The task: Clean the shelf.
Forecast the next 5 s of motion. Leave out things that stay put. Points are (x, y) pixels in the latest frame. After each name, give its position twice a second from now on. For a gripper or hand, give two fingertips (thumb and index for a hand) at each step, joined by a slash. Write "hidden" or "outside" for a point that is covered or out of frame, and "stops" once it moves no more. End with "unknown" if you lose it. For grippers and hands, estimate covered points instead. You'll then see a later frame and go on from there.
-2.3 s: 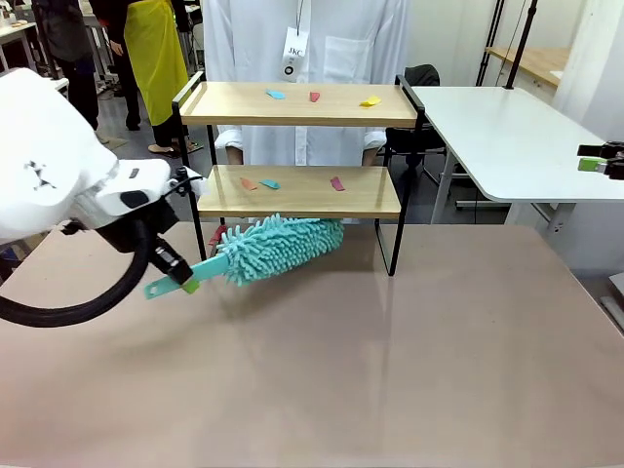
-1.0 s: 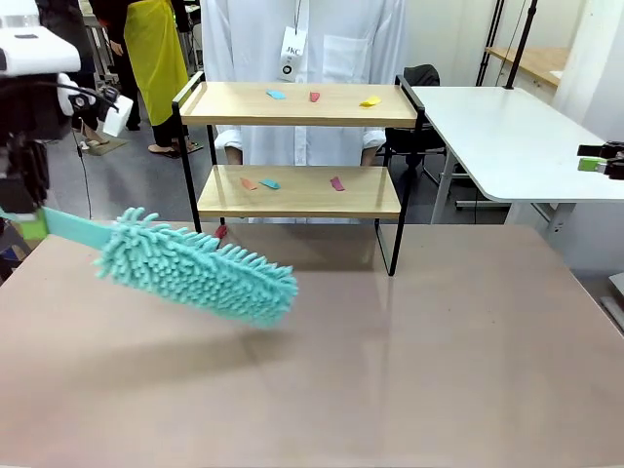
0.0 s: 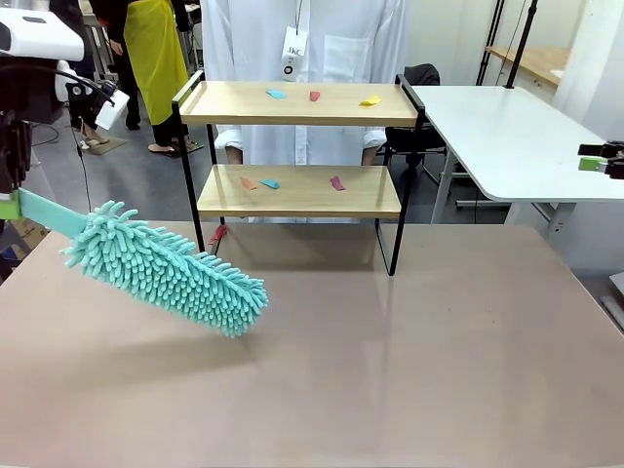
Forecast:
turquoise microfiber duster: (139, 264) (139, 265) (139, 265) (139, 265) (139, 265) (139, 265) (139, 265) (159, 261) (215, 214) (297, 112) (366, 20)
hand on the left: (248, 206)/(244, 218) (248, 206)/(244, 218) (249, 206)/(245, 218) (248, 204)/(244, 217) (248, 204)/(244, 216) (256, 205)/(253, 217) (265, 207)/(261, 219) (262, 204)/(258, 216) (253, 203)/(249, 216) (249, 205)/(245, 218) (248, 206)/(244, 219)
hand on the right: (355, 206)/(357, 218) (355, 201)/(358, 214) (343, 175)/(346, 187) (286, 73)/(280, 75) (271, 74)/(261, 79) (269, 80)/(258, 85) (269, 80)/(258, 85) (269, 80)/(258, 85) (270, 58)/(261, 59) (322, 64)/(322, 78) (365, 202)/(367, 215)
robot's left gripper: (7, 217)/(11, 213) (7, 217)/(11, 213) (7, 217)/(11, 213) (7, 217)/(11, 213) (7, 217)/(11, 213) (7, 217)/(11, 213) (7, 217)/(11, 213) (30, 218)/(34, 215) (75, 202)/(79, 199) (128, 122)/(132, 120) (262, 29)/(256, 33)

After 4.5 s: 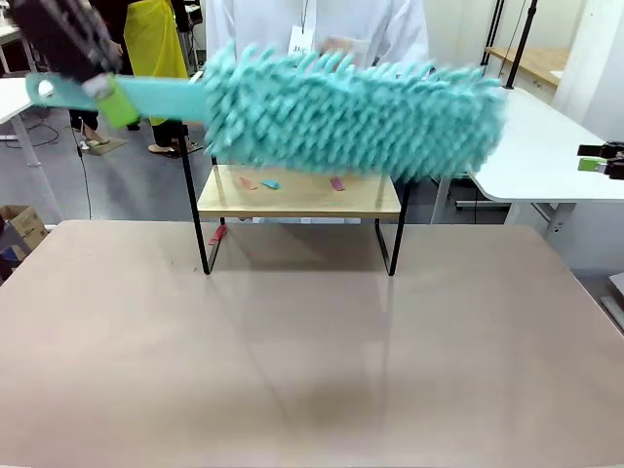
turquoise microfiber duster: (297, 112) (366, 20) (419, 3) (419, 8) (416, 20) (411, 37) (402, 51) (402, 78) (402, 92) (388, 88) (370, 86)
yellow paper scrap: hidden (371, 101) (371, 101) (371, 101) (371, 101) (371, 101) (371, 101) (371, 101) (370, 101) (357, 101) (342, 101)
hand on the right: (322, 64)/(322, 78) (365, 202)/(367, 215) (355, 207)/(357, 219) (351, 208)/(352, 221) stops
robot's left gripper: (128, 122)/(132, 120) (262, 29)/(256, 33) (382, 2)/(372, 5) (398, 10)/(387, 13) (413, 37)/(401, 39) (435, 78)/(424, 79) (425, 87)/(415, 88) (429, 113)/(420, 115) (427, 128)/(418, 129) (424, 127)/(415, 128) (387, 116)/(378, 117)

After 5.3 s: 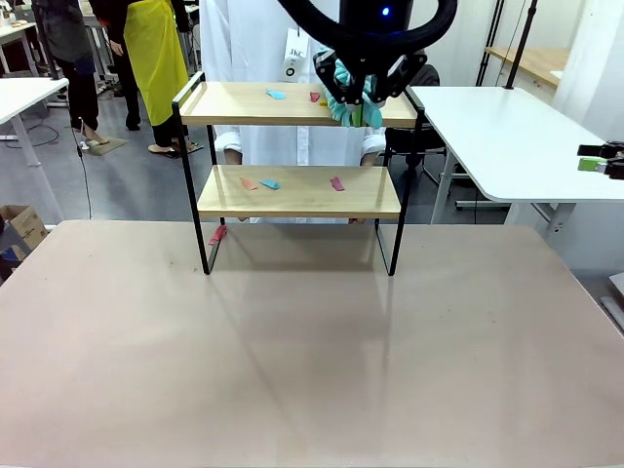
turquoise microfiber duster: (353, 90) (316, 90) (272, 87) (226, 88) (174, 90) (153, 67) (147, 61) (166, 41) (204, 18) (236, 30) (234, 82)
yellow paper scrap: (328, 101) (298, 102) (257, 101) (236, 102) hidden (192, 99) stops
red paper scrap: (314, 97) (287, 95) (262, 94) hidden (212, 160) (221, 176) (224, 182) (224, 182) (224, 182) (224, 182) hidden
blue paper scrap: (276, 94) (267, 93) (240, 92) (207, 116) (175, 175) (195, 215) (204, 231) stops
robot's left gripper: (368, 121)/(360, 122) (330, 120)/(321, 120) (286, 119)/(278, 118) (245, 129)/(236, 128) (181, 120)/(171, 118) (150, 77)/(139, 76) (149, 92)/(139, 90) (177, 61)/(166, 60) (189, 47)/(180, 48) (177, 70)/(172, 70) (129, 99)/(127, 97)

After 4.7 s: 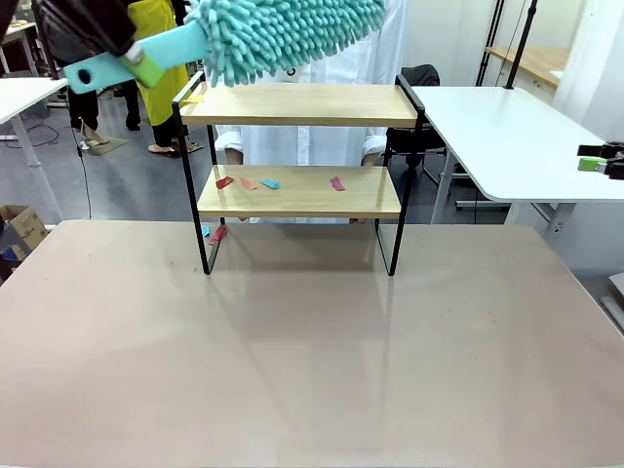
turquoise microfiber duster: (249, 37) (224, 111) (201, 188) (181, 242) (178, 250) stops
hand on the left: (248, 206)/(244, 219) (248, 206)/(244, 219) (248, 206)/(244, 219) (248, 206)/(244, 219) (248, 206)/(244, 219) (248, 206)/(244, 219) (248, 206)/(244, 219) (249, 206)/(245, 219) (251, 205)/(247, 219) (255, 205)/(251, 218) (262, 206)/(259, 219)
hand on the right: (351, 209)/(352, 221) (351, 209)/(352, 221) (351, 209)/(352, 221) (351, 209)/(352, 221) (351, 209)/(352, 221) (351, 209)/(352, 221) (333, 179)/(330, 187) (315, 148)/(308, 152) (307, 152)/(299, 156) (302, 164)/(294, 170) (301, 167)/(293, 173)
robot's left gripper: (152, 83)/(149, 83) (116, 116)/(116, 114) (76, 165)/(78, 160) (76, 194)/(79, 189) stops

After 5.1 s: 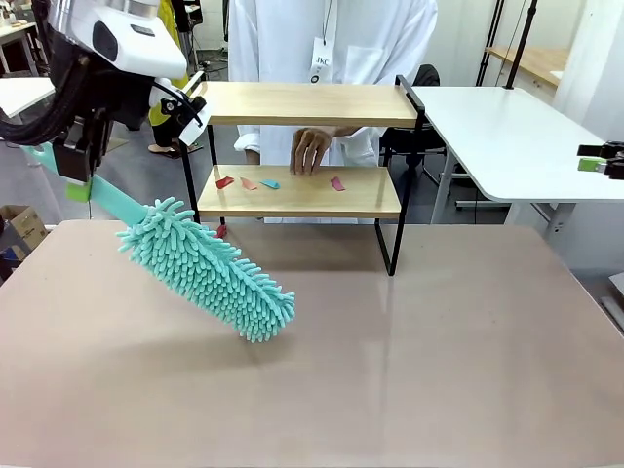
turquoise microfiber duster: (178, 250) (181, 250) (249, 252) (288, 241) (312, 212) (350, 192) (373, 194) (377, 195) (378, 196) (374, 199) (377, 201)
hand on the left: (264, 207)/(260, 219) (258, 206)/(254, 218) (253, 204)/(249, 217) (249, 205)/(245, 218) stops
hand on the right: (301, 167)/(293, 173) (301, 167)/(293, 173) (301, 167)/(293, 173) (312, 152)/(305, 156) (337, 171)/(334, 179) (354, 204)/(355, 217) outside outside outside outside outside
robot's left gripper: (77, 197)/(81, 193) (79, 198)/(83, 193) (129, 215)/(132, 211) (204, 241)/(201, 238) (250, 232)/(243, 231) (310, 225)/(302, 224) (361, 233)/(352, 232) (365, 234)/(357, 234) (379, 233)/(371, 233) (386, 237)/(378, 239) (399, 238)/(391, 239)

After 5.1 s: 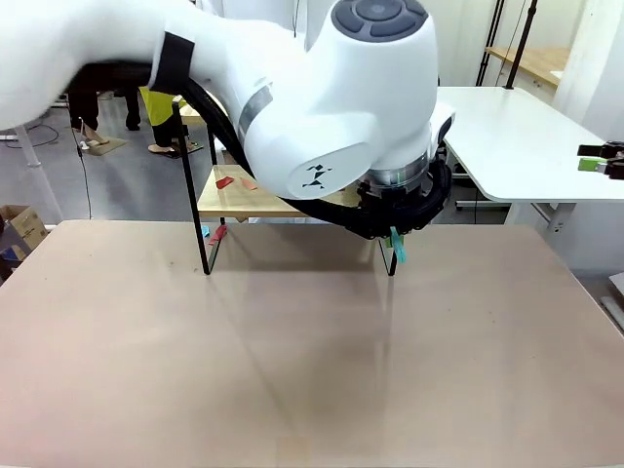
turquoise microfiber duster: (378, 202) (380, 203) (371, 202) (336, 199) (288, 195) (232, 194) (201, 183) (209, 183) (220, 178) (232, 171) (232, 173)
red paper scrap: (224, 182) (224, 182) (224, 182) (224, 182) (224, 182) (196, 192) (176, 260) stops
orange paper scrap: (249, 183) (249, 183) (249, 183) (249, 183) (249, 183) hidden (205, 242) stops
blue paper scrap: hidden (270, 183) (270, 183) hidden (260, 182) (200, 188) (188, 245) stops
pink paper scrap: hidden hidden hidden (335, 183) hidden (202, 184) (173, 251) stops
robot's left gripper: (399, 239)/(392, 241) (402, 242)/(395, 243) (394, 242)/(387, 243) (354, 240)/(347, 240) (296, 234)/(289, 234) (231, 236)/(224, 236) (210, 218)/(202, 217) (212, 224)/(205, 223) (227, 215)/(220, 214) (197, 213)/(190, 210) (188, 208)/(182, 204)

